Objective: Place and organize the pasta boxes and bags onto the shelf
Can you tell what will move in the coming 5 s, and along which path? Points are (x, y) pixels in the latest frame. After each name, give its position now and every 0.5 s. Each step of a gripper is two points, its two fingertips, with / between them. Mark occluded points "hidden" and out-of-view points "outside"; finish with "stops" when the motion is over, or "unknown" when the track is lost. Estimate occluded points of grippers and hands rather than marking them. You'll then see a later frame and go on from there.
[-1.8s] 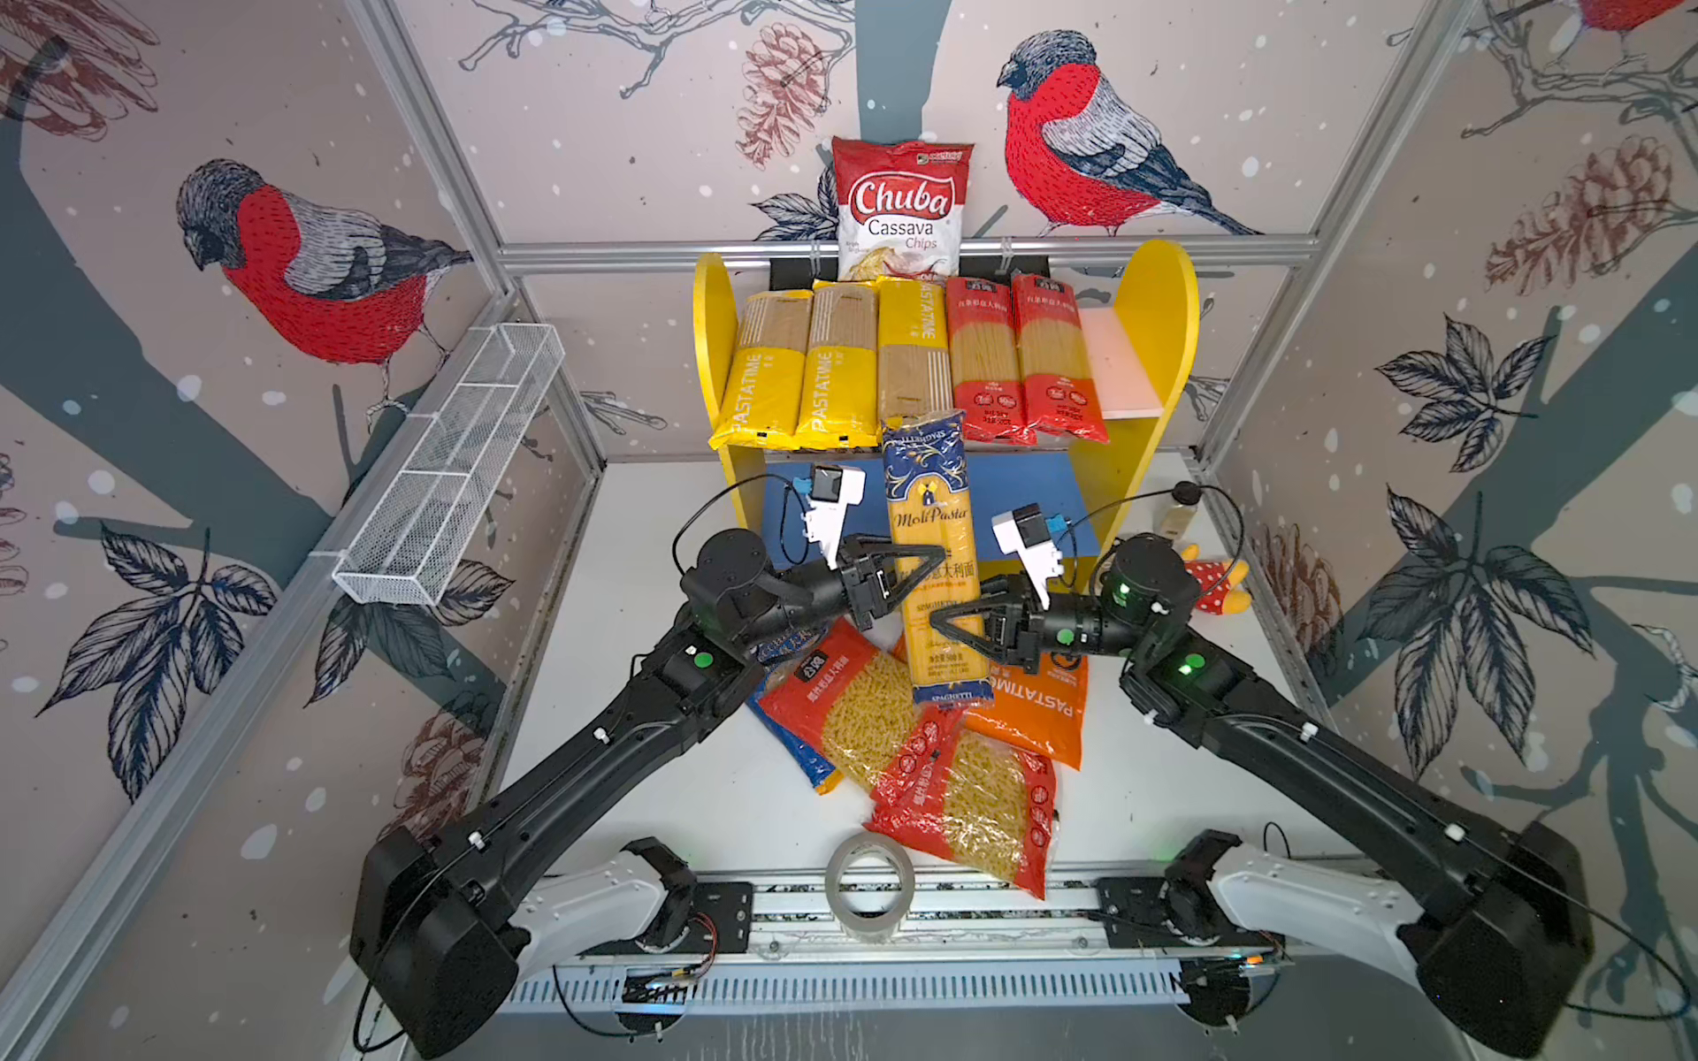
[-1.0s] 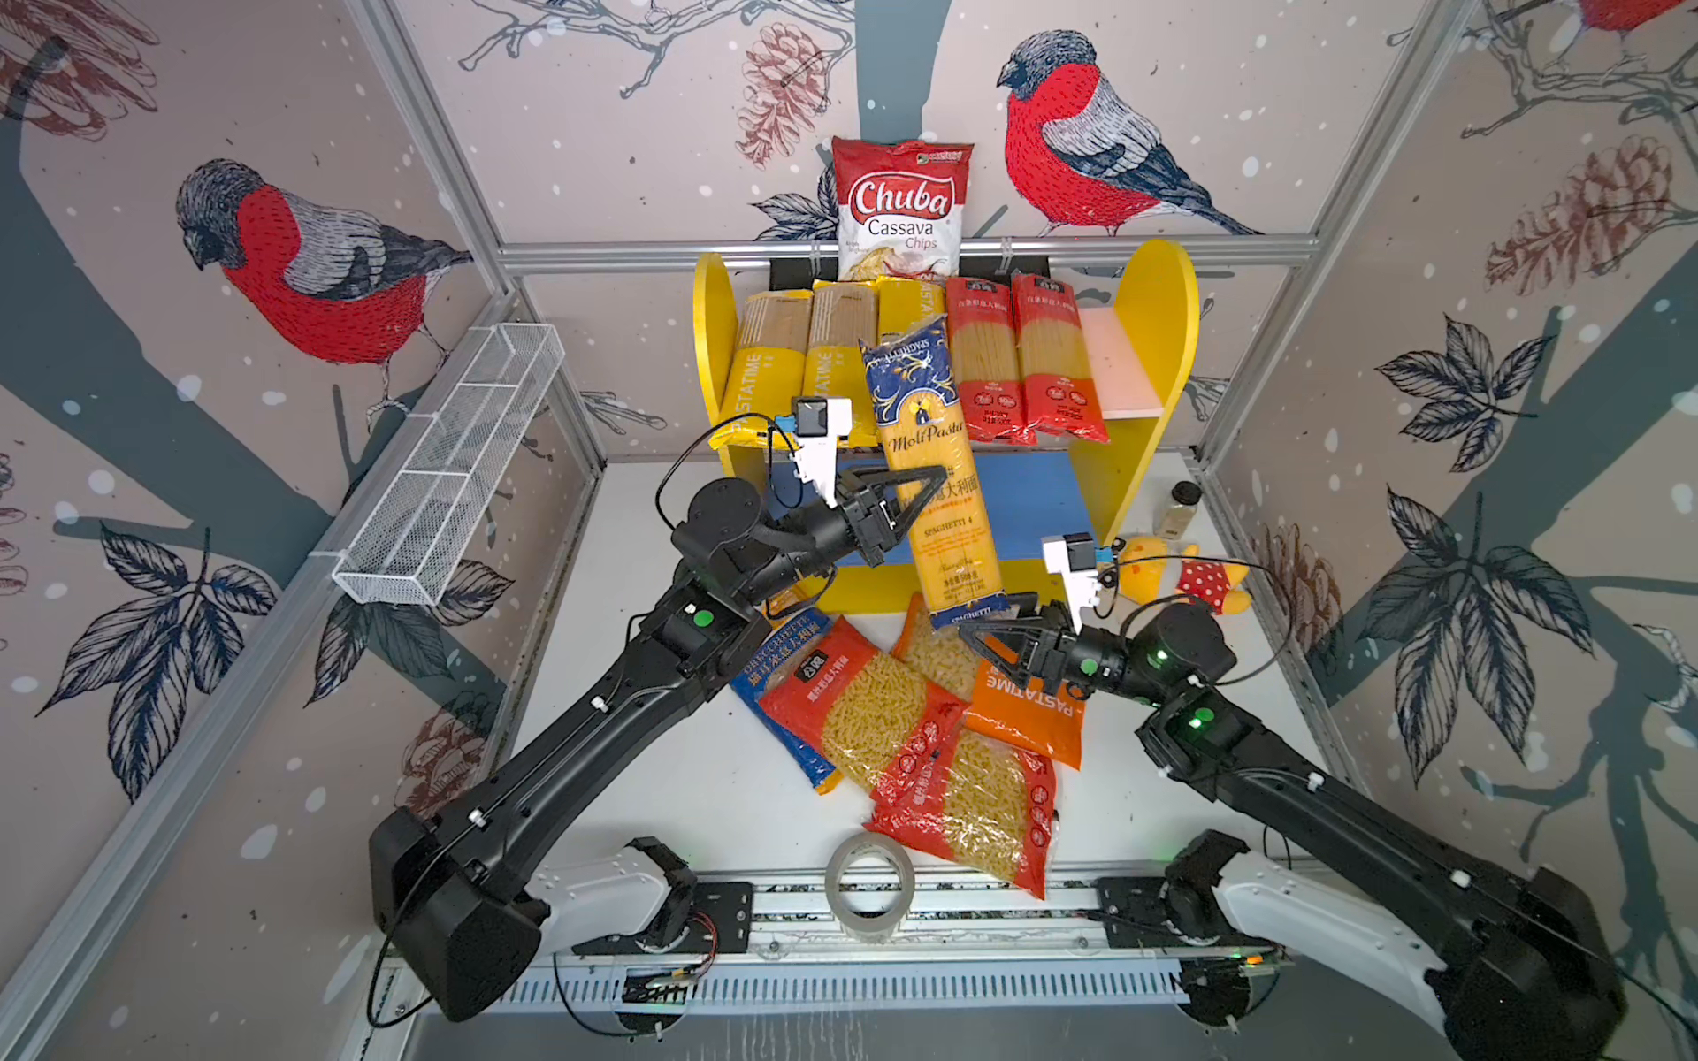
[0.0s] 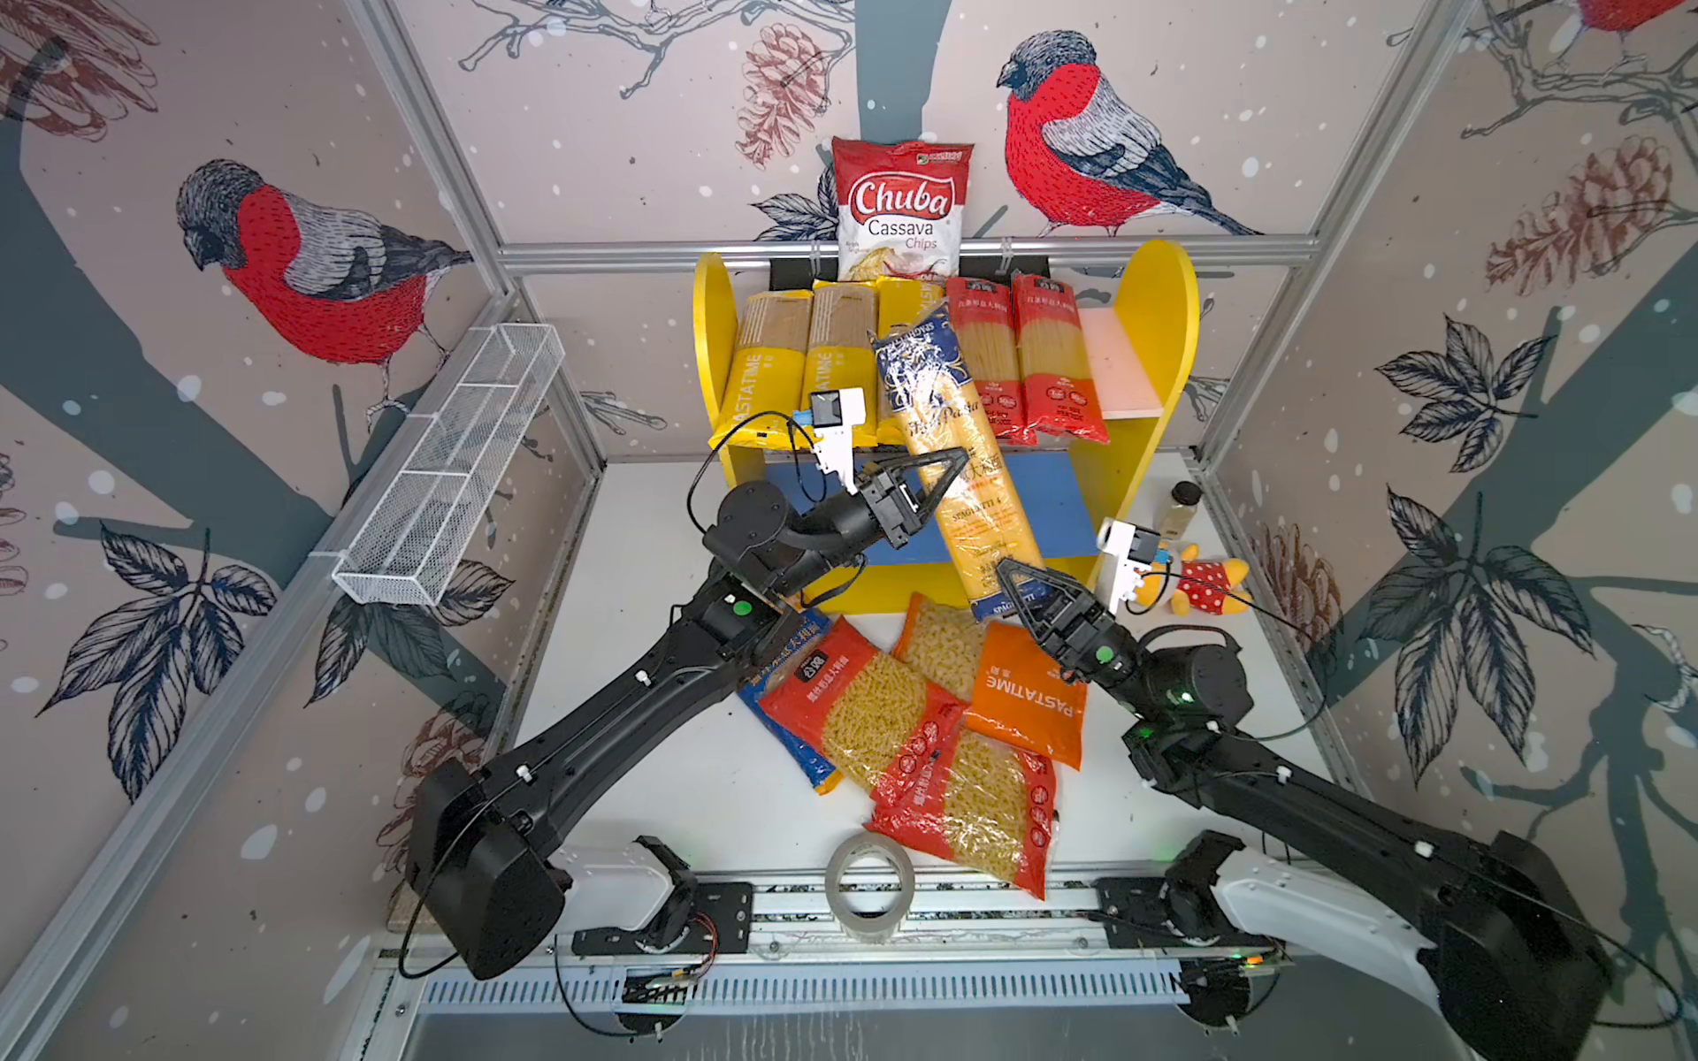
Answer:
blue and yellow spaghetti pack: (960, 462) (987, 411) (1057, 340) (1125, 326) (1116, 340) stops
robot's left gripper: (958, 451)/(963, 453) (940, 440)/(962, 451) (909, 500)/(934, 511) (893, 533)/(918, 541) (892, 538)/(917, 546) (887, 547)/(917, 554) (863, 595)/(897, 596) (817, 676)/(857, 666) (809, 737)/(848, 721) (815, 684)/(850, 670) (800, 694)/(840, 679)
robot's right gripper: (1001, 563)/(997, 558) (1023, 516)/(1019, 512) (1100, 397)/(1099, 402) (1139, 373)/(1137, 383) (1140, 366)/(1134, 393) (1152, 400)/(1148, 435) (1089, 526)/(1098, 556) (931, 638)/(960, 650) (906, 681)/(937, 684) (913, 717)/(933, 724) (925, 688)/(948, 700)

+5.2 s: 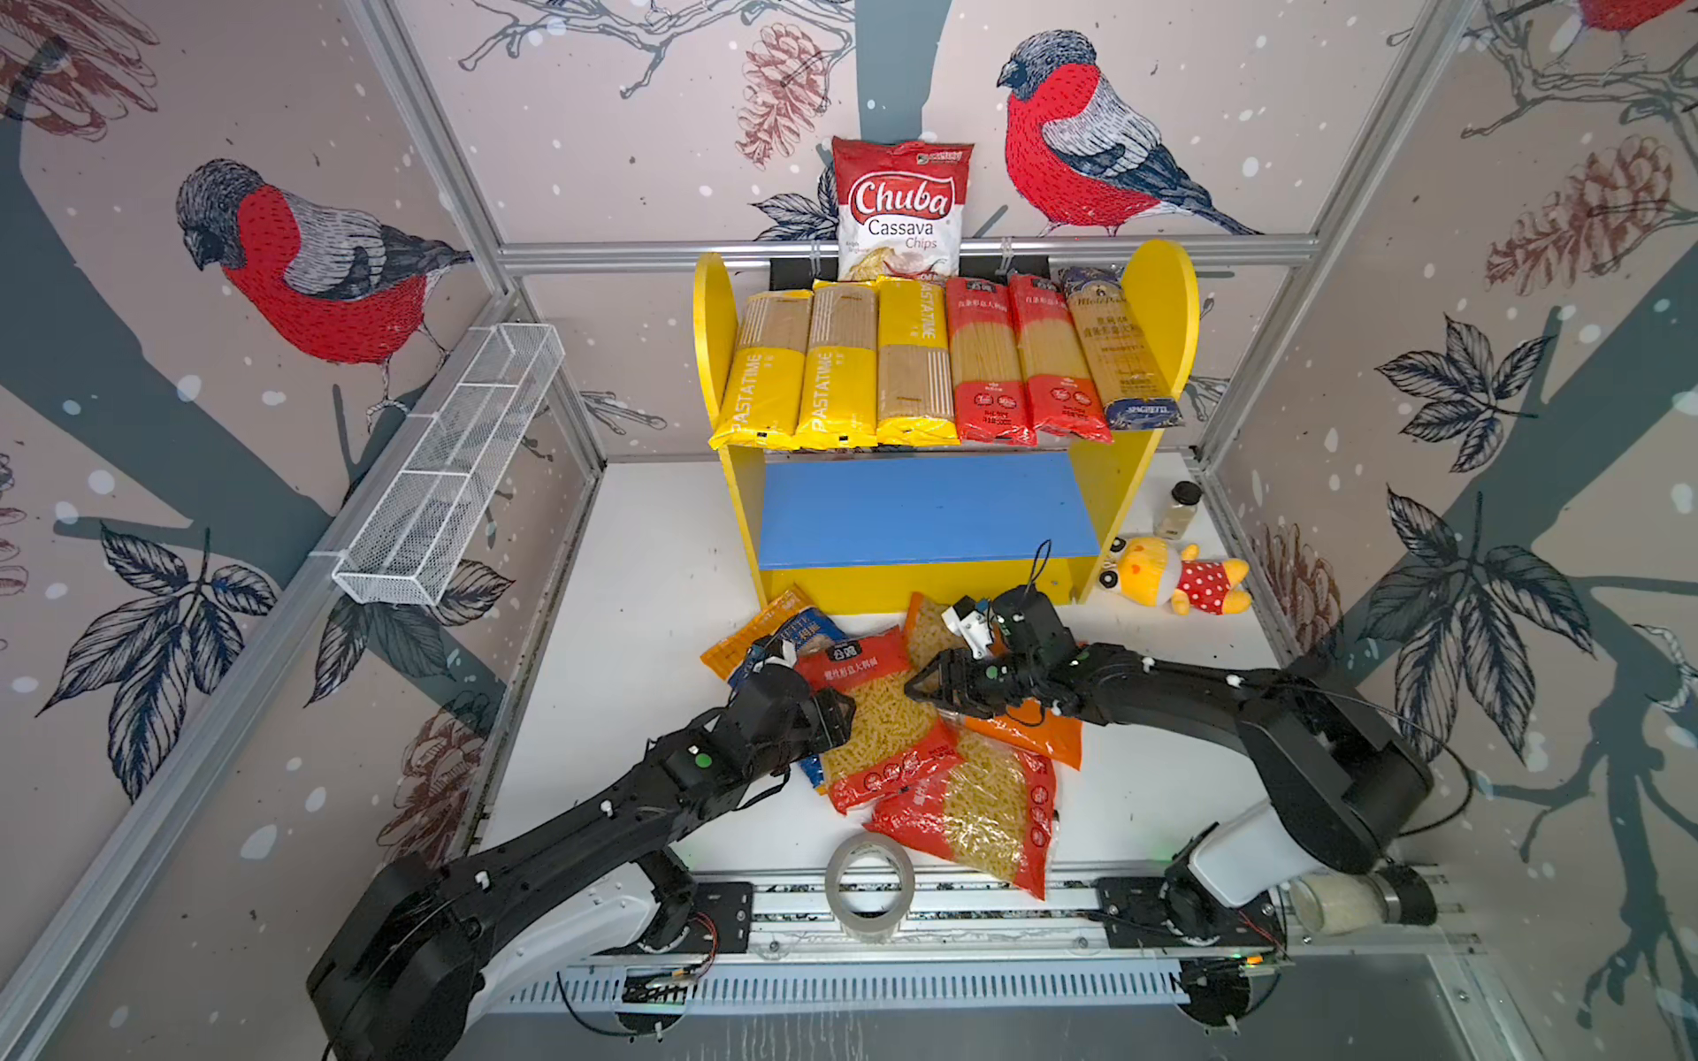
red pasta bag: (875, 716) (883, 683) (891, 650) (902, 593) (907, 532) (891, 528) (881, 529) (881, 534) (881, 536) (881, 531) (859, 516)
robot's left gripper: (813, 719)/(853, 705) (839, 708)/(849, 705) (852, 668)/(855, 668) (849, 576)/(855, 576) (818, 577)/(839, 576) (818, 601)/(838, 598) (820, 609)/(842, 607) (800, 596)/(833, 583) (810, 586)/(842, 573) (824, 575)/(843, 568) (827, 555)/(830, 554)
robot's right gripper: (906, 691)/(928, 701) (903, 699)/(907, 701) (919, 659)/(921, 660) (924, 568)/(925, 569) (908, 507)/(909, 508) (870, 497)/(871, 498) (900, 520)/(914, 539) (891, 565)/(911, 582) (893, 588)/(916, 608) (895, 585)/(903, 592) (891, 549)/(895, 553)

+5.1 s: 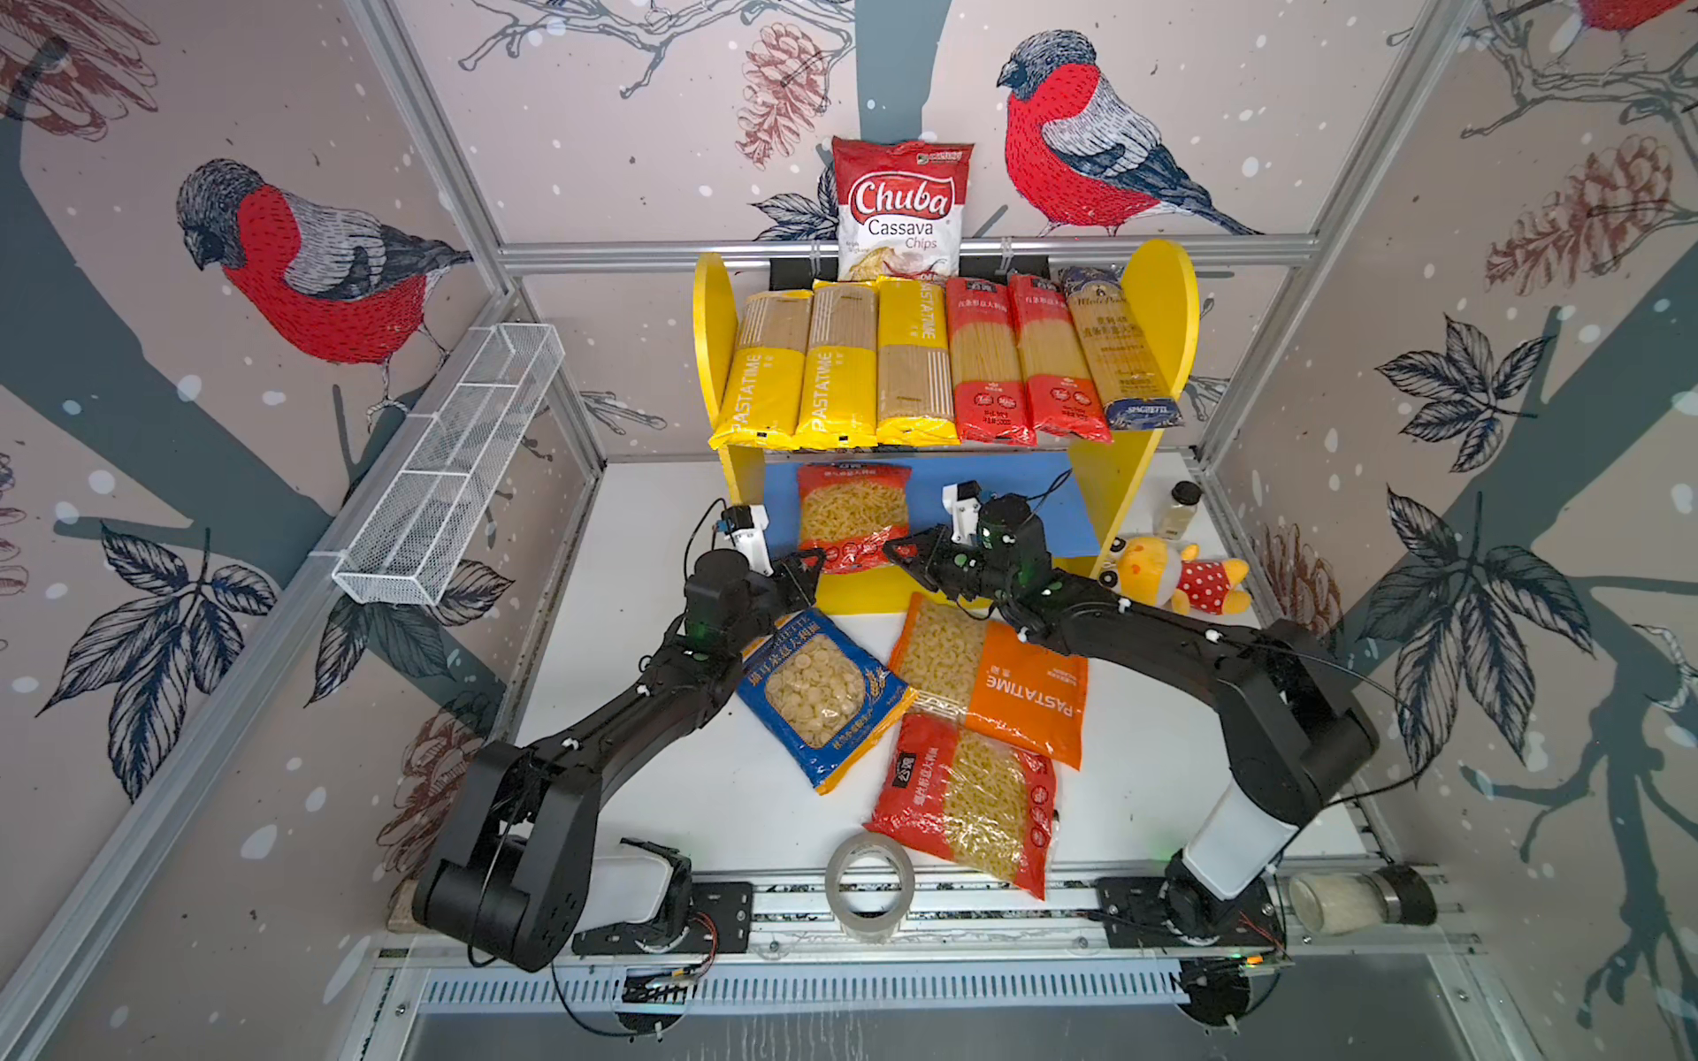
red pasta bag: (852, 512) (825, 507) (820, 504) (825, 507) (830, 512) (825, 507) stops
robot's left gripper: (821, 554)/(824, 553) (797, 550)/(801, 549) (790, 544)/(796, 542) (789, 545)/(800, 541) (780, 553)/(803, 545) (762, 572)/(791, 562) (755, 579)/(785, 569) (793, 598)/(826, 596) (903, 700)/(938, 715) stops
robot's right gripper: (885, 546)/(889, 549) (856, 539)/(859, 542) (841, 542)/(845, 546) (841, 546)/(844, 549) (853, 549)/(855, 551) (840, 543)/(842, 545) (830, 537)/(835, 544) (856, 570)/(871, 585) (998, 684)/(1024, 696) (1022, 760)/(1054, 781) (1009, 772)/(1017, 778)

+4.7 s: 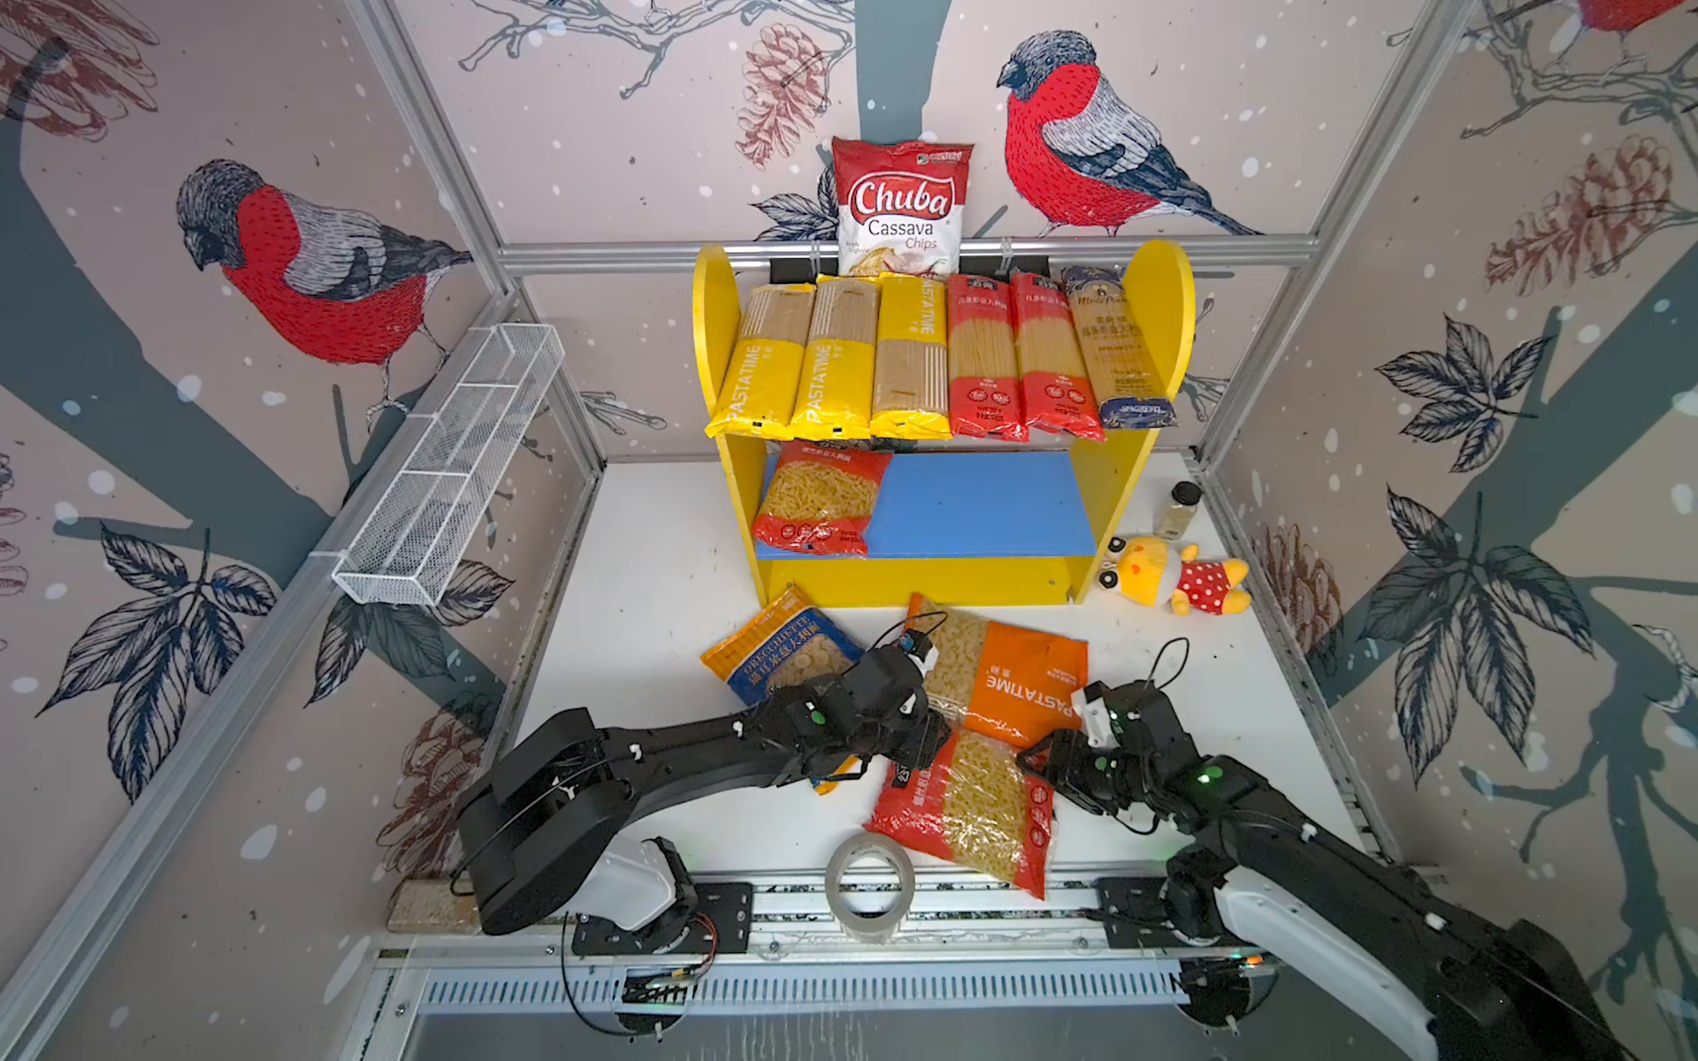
red pasta bag: (968, 801) (945, 793) (1001, 721) (1027, 701) (1009, 709) (986, 713) (984, 720) (997, 719) stops
robot's left gripper: (915, 720)/(948, 735) (905, 698)/(939, 711) (875, 660)/(910, 669) (935, 709)/(967, 727) (978, 738)/(1005, 760) (916, 663)/(948, 678) (892, 670)/(930, 677) (928, 751)/(968, 756) (925, 702)/(964, 706) (899, 678)/(939, 683) (916, 751)/(956, 758)
robot's right gripper: (1018, 763)/(1043, 780) (1002, 754)/(1004, 755) (1028, 621)/(1029, 621) (1076, 674)/(1076, 675) (1051, 656)/(1052, 656) (1030, 733)/(1031, 734) (1040, 686)/(1067, 705) (1033, 664)/(1071, 680) (1016, 737)/(1043, 750) (1028, 703)/(1080, 729) (998, 680)/(1045, 690)

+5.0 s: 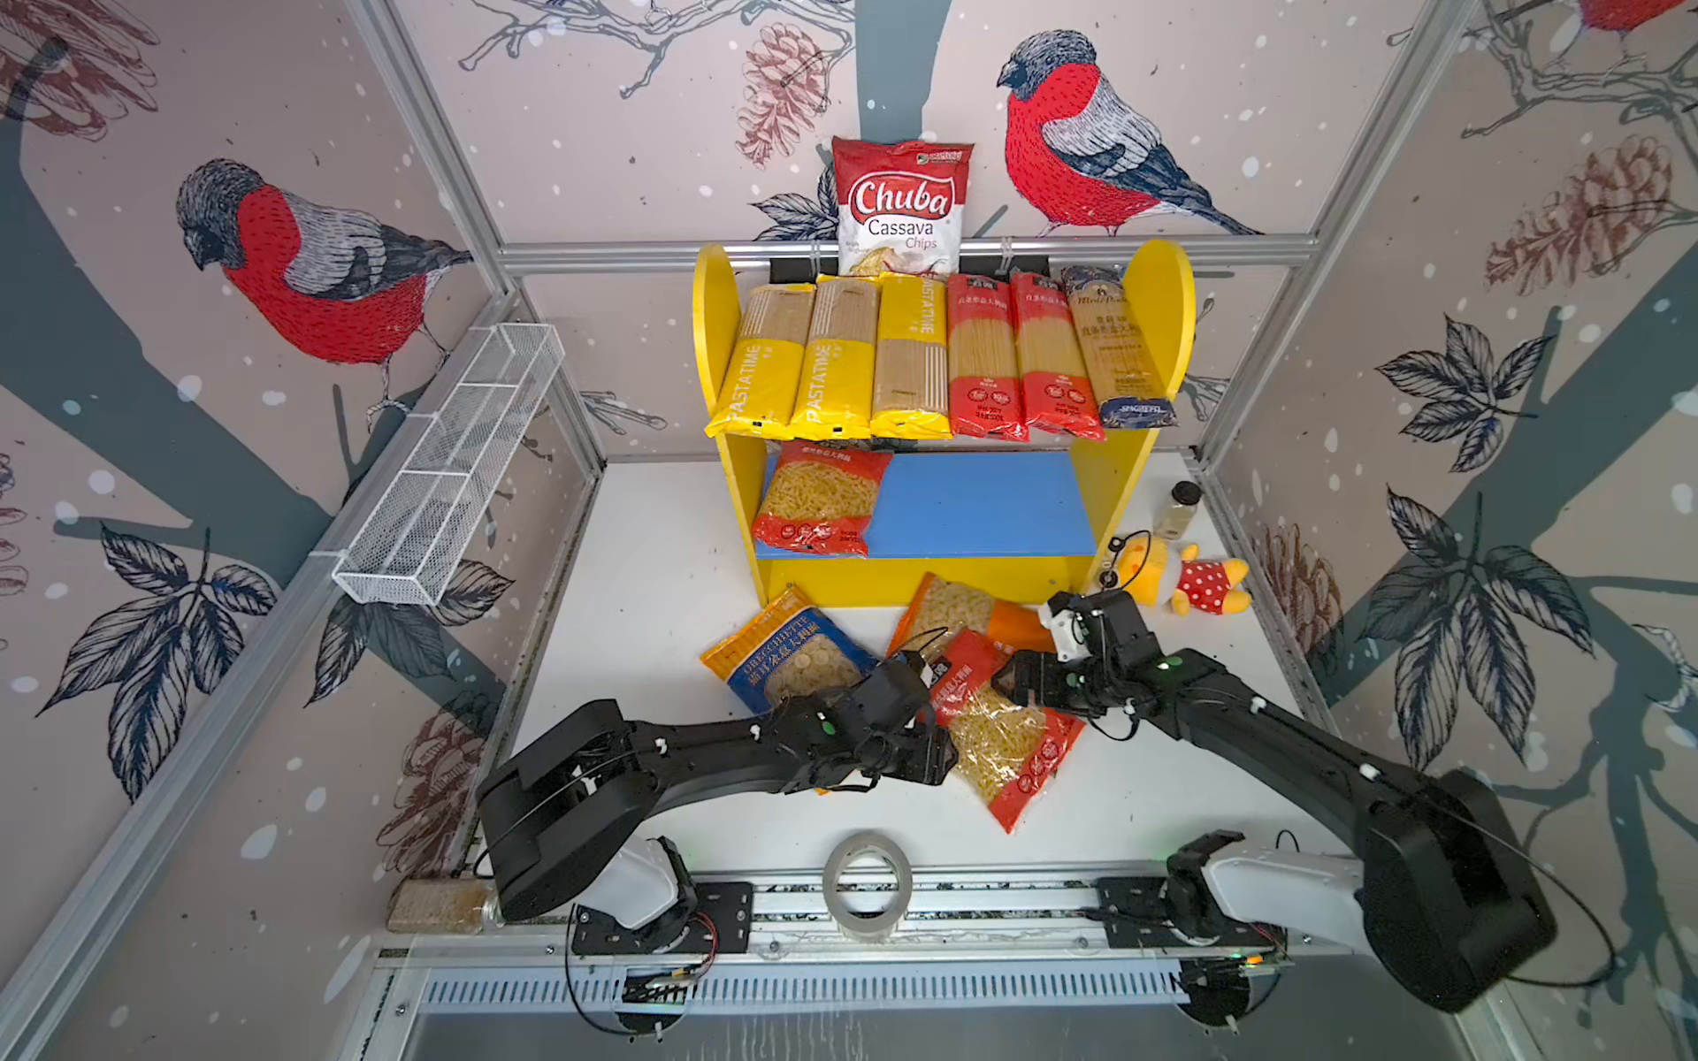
red pasta bag: (998, 727) (992, 729) (987, 732) (987, 737) (990, 729) (984, 668) (964, 586) (955, 533) (924, 511) stops
robot's left gripper: (916, 752)/(955, 759) (923, 752)/(953, 756) (913, 713)/(946, 715) (919, 752)/(949, 756) (919, 715)/(947, 718) (878, 664)/(914, 667) (813, 629)/(860, 623) (823, 636)/(868, 630) (841, 639)/(883, 634) (846, 639)/(890, 634) (865, 604)/(911, 603)
robot's right gripper: (994, 683)/(1041, 692) (996, 696)/(1010, 698) (994, 692)/(1012, 695) (979, 714)/(1004, 715) (995, 709)/(997, 710) (995, 654)/(998, 654) (976, 564)/(977, 565) (968, 508)/(969, 510) (937, 490)/(939, 497) (940, 494)/(953, 522) (936, 523)/(949, 538)

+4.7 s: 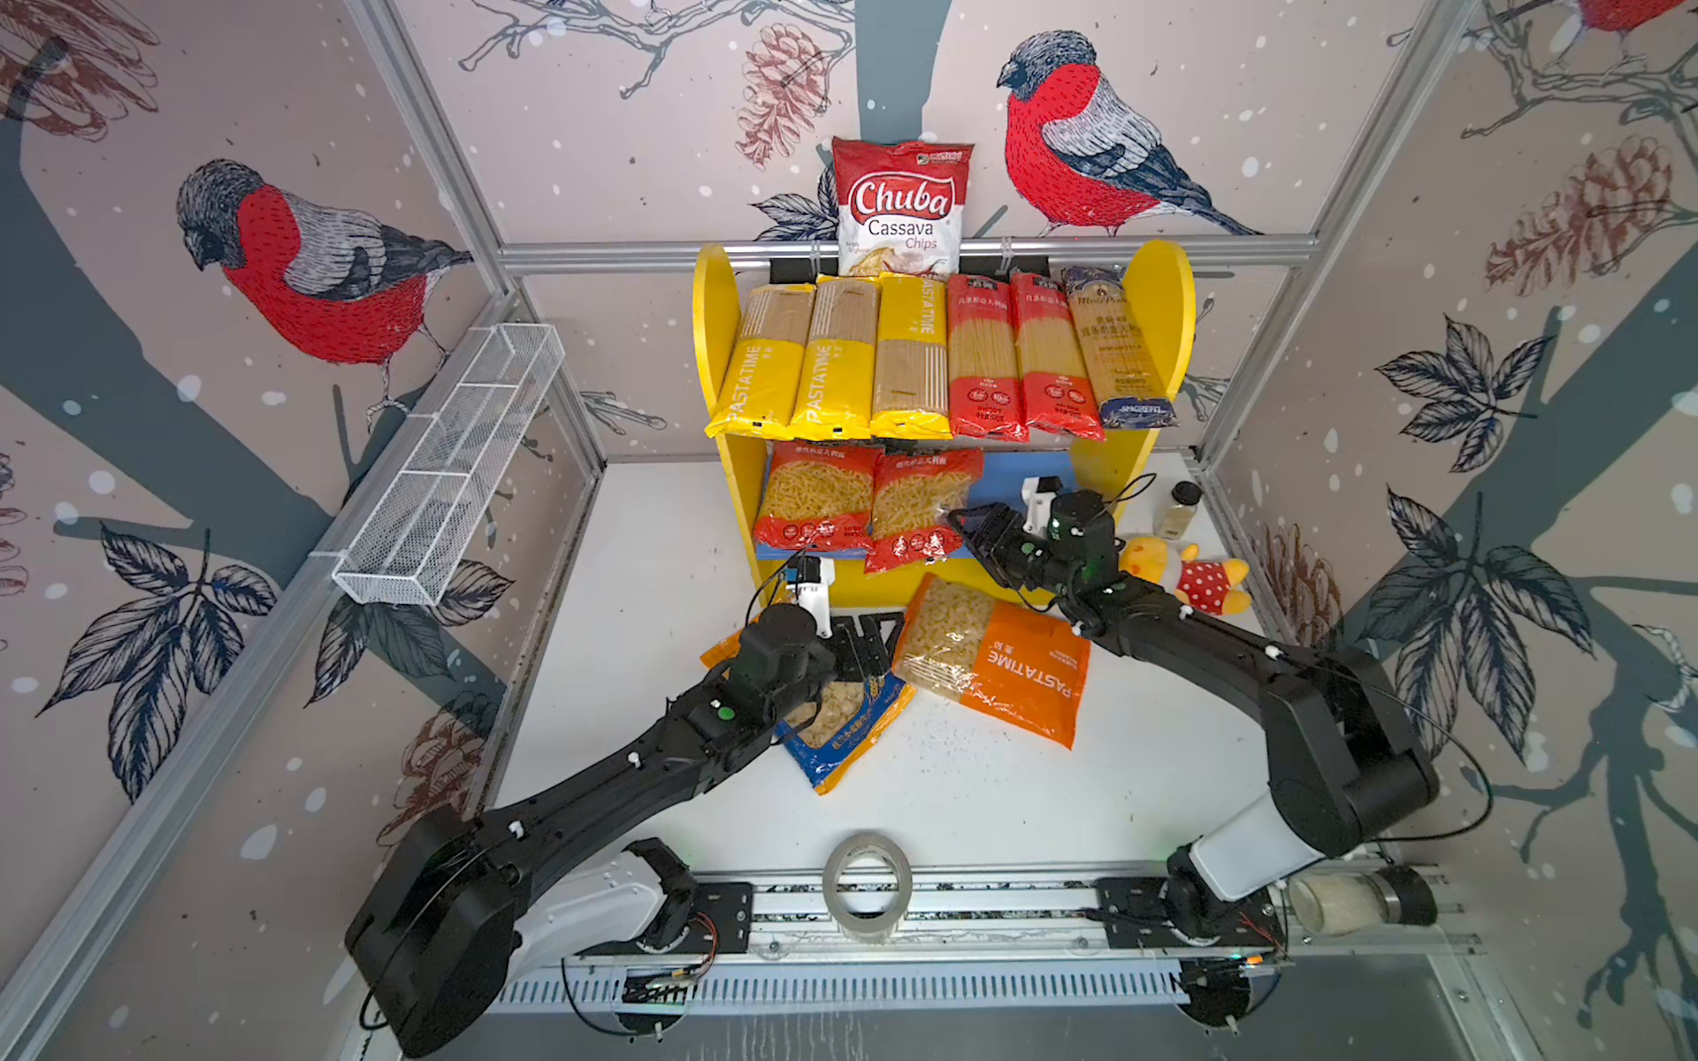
robot's left gripper: (854, 620)/(900, 618) (867, 601)/(913, 601) (857, 606)/(902, 605) (827, 607)/(873, 604) (817, 610)/(863, 606) (869, 642)/(913, 644) (926, 674)/(968, 682) (905, 686)/(946, 691) (904, 692)/(943, 695) (900, 703)/(939, 703) (881, 701)/(923, 704)
robot's right gripper: (949, 516)/(966, 541) (948, 536)/(960, 548) (945, 535)/(967, 547) (915, 517)/(929, 525) (919, 513)/(935, 521) (972, 601)/(993, 608) (1059, 675)/(1085, 696) (1047, 677)/(1070, 696) (1018, 713)/(1020, 714) (1011, 700)/(1033, 712) (1042, 658)/(1075, 677)

